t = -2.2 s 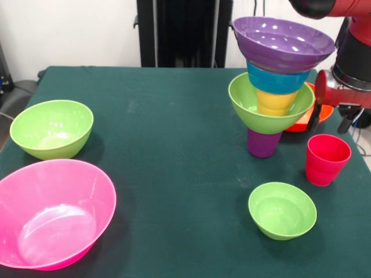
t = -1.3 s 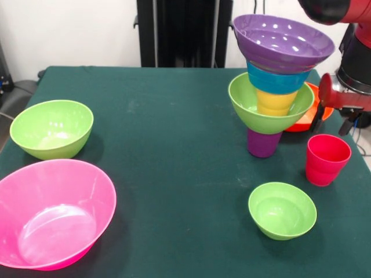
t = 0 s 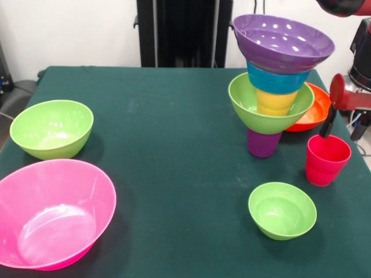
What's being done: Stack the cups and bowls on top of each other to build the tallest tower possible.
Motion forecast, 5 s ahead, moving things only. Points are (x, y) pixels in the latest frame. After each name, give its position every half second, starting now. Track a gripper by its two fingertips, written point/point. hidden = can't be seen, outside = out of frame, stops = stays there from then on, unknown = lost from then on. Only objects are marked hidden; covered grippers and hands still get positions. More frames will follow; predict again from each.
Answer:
red cup: (327, 159) (327, 159) (327, 159) (327, 159) (327, 159) (324, 159) (315, 159) (318, 163) (328, 160) (343, 155) (368, 144)
gripper: (353, 141)/(330, 139) (352, 146)/(329, 144) (355, 154)/(333, 152) (364, 151)/(342, 149) (368, 154)/(346, 153) (355, 162)/(333, 160) (336, 164)/(335, 164) (338, 166)/(338, 166) (341, 164)/(341, 164) (358, 159)/(358, 159) outside

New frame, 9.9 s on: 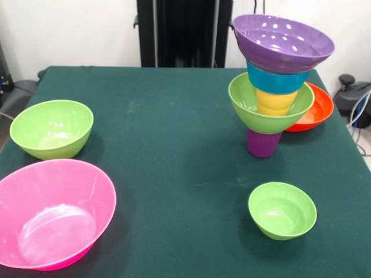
red cup: hidden hidden hidden hidden hidden hidden (44, 3) (41, 15) (46, 25) (79, 22) (119, 13)
gripper: outside outside outside outside outside outside outside outside (67, 14)/(67, 14) (92, 13)/(92, 13) outside

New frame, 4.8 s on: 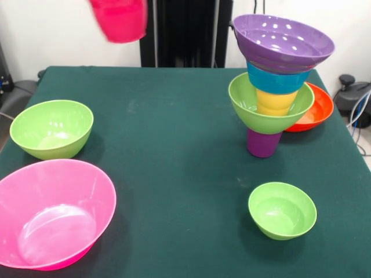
red cup: (119, 13) hidden hidden hidden hidden hidden hidden (287, 1) (283, 2) (269, 3) (254, 6)

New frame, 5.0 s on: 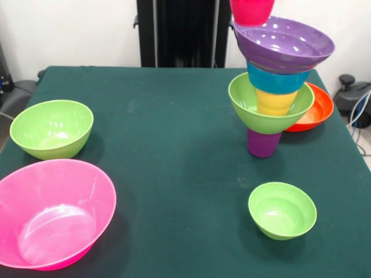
red cup: (253, 7) (259, 7) (272, 4) (273, 6) (276, 7) (283, 8) (288, 14) (283, 23) (282, 21) (293, 12) (310, 3)
gripper: outside outside outside outside outside outside outside (312, 14)/(312, 14) (306, 18)/(306, 18) (318, 2)/(318, 2) outside

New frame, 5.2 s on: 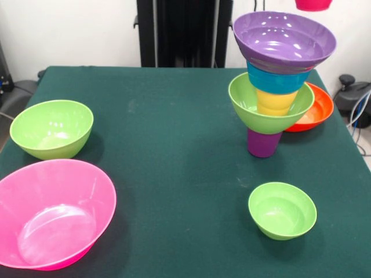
red cup: (314, 1) (304, 1) (299, 2) (296, 3) (292, 6) (285, 14) (278, 19) stops
gripper: outside outside outside outside outside (313, 4)/(313, 4) (303, 11)/(303, 11) (300, 12)/(300, 12) (299, 12)/(299, 12) (300, 13)/(300, 13) (302, 13)/(302, 13)

